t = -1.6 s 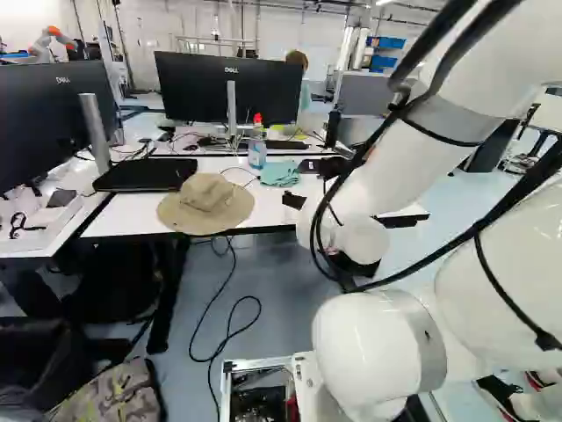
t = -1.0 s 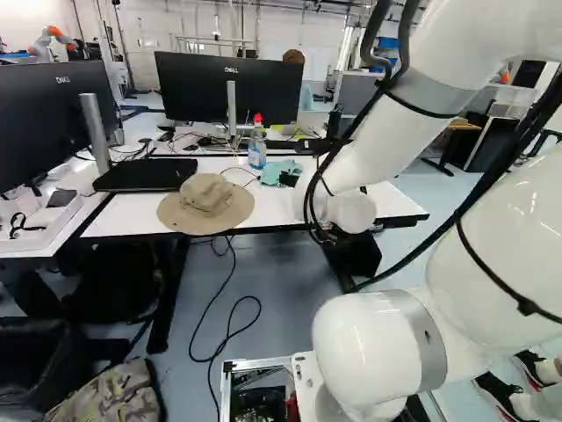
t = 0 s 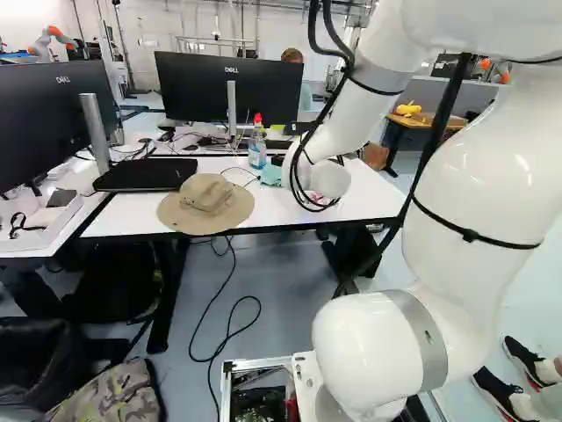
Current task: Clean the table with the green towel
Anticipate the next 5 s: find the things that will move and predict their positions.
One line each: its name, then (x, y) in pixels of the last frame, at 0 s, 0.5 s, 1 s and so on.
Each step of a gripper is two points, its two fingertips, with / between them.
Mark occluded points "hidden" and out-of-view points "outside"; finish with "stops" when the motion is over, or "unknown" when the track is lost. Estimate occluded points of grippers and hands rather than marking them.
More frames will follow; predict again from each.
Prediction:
robot's right gripper: (277, 157)/(310, 157) (273, 152)/(305, 152) (269, 148)/(300, 148) (268, 150)/(297, 150) (268, 159)/(297, 159) (267, 165)/(296, 165) (267, 171)/(295, 170) (267, 170)/(294, 169) (274, 170)/(286, 170) (279, 168)/(281, 167) (279, 160)/(282, 160)

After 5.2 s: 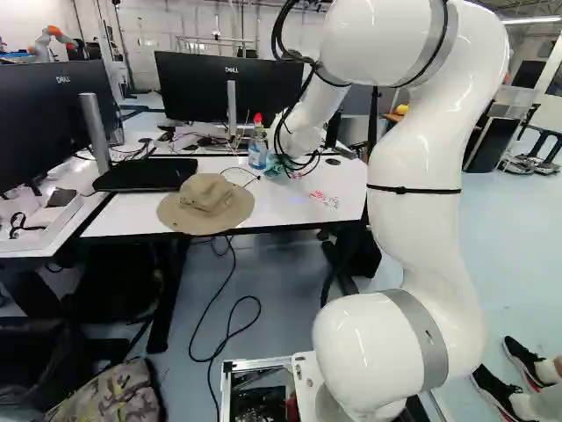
green towel: (280, 164) (287, 166) (294, 167) (302, 172) (310, 178) (316, 184) (321, 190) (325, 195) (327, 199) stops
robot's right gripper: (280, 157)/(282, 157) (284, 155)/(286, 155) (294, 159)/(296, 159) (302, 163)/(305, 164) (311, 169)/(314, 169) (322, 174)/(325, 174) (331, 178)/(335, 178) (330, 184)/(333, 184) (328, 192)/(331, 192) (328, 196)/(331, 197) (328, 200)/(331, 201)

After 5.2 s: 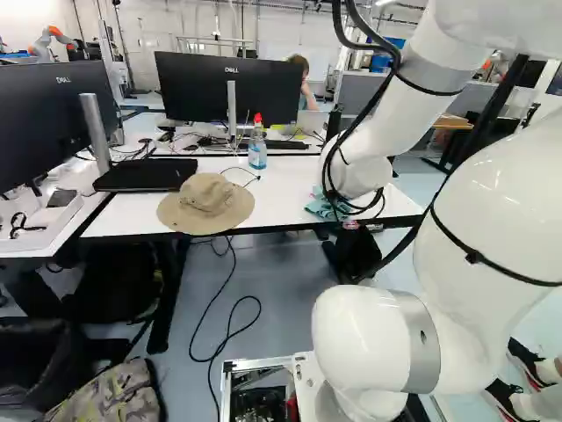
green towel: (328, 204) (330, 199) (333, 194) (329, 188) (322, 185) (318, 189) (319, 195) (321, 201) (326, 204) (332, 201) (333, 195)
robot's right gripper: (329, 201)/(332, 202) (334, 198)/(337, 198) (336, 191)/(339, 191) (331, 185)/(334, 185) (321, 182)/(323, 182) (314, 186)/(316, 186) (310, 192)/(313, 192) (315, 199)/(318, 199) (328, 204)/(331, 204) (337, 200)/(340, 200) (337, 193)/(340, 193)

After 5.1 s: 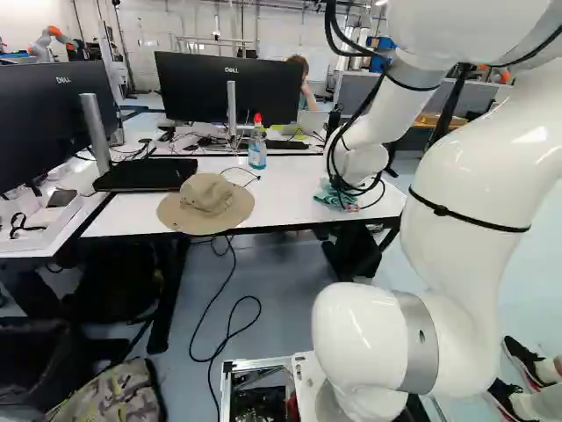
green towel: (334, 193) (328, 188) (320, 183) (311, 184) (306, 188) (306, 194) (312, 197) (321, 198) (321, 195) (321, 191) (311, 186)
robot's right gripper: (336, 191)/(338, 191) (330, 184)/(333, 185) (319, 180)/(322, 180) (309, 180)/(312, 180) (303, 184)/(305, 185) (304, 191)/(306, 191) (312, 196)/(314, 197) (322, 194)/(325, 194) (326, 189)/(329, 189) (322, 185)/(325, 185) (311, 179)/(314, 179)

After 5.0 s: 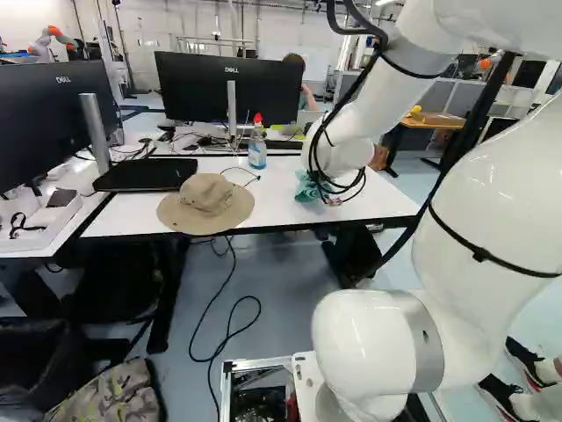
green towel: (312, 186) (299, 186) (296, 186) (296, 189) (297, 190) (297, 188) (299, 183) (301, 174) (307, 169) (308, 171) (308, 176)
robot's right gripper: (312, 179)/(315, 179) (299, 179)/(302, 179) (295, 179)/(298, 179) (297, 181)/(300, 181) (299, 183)/(302, 184) (299, 183)/(302, 184) (301, 177)/(304, 177) (305, 167)/(308, 168) (310, 163)/(313, 164) (310, 165)/(312, 166) (309, 172)/(311, 173)

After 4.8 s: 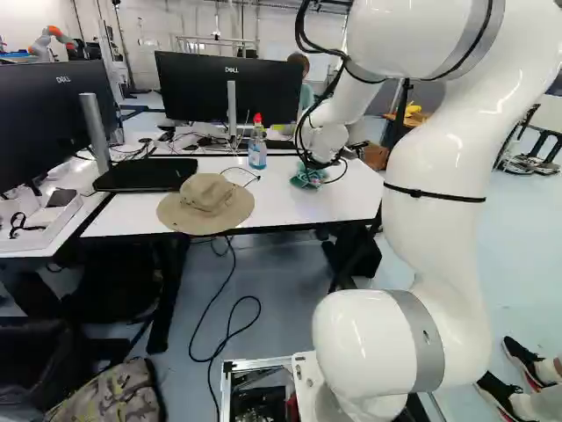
green towel: (308, 175) (308, 177) (307, 178) (302, 180) (295, 183) (293, 189) (300, 192) (308, 189) (316, 186) (311, 182) (305, 179)
robot's right gripper: (309, 169)/(311, 170) (308, 175)/(311, 176) (307, 178)/(310, 179) (302, 179)/(305, 179) (294, 182)/(297, 183) (292, 188)/(295, 189) (302, 192)/(305, 192) (313, 190)/(316, 191) (320, 186)/(323, 186) (316, 180)/(318, 181) (305, 178)/(308, 178)

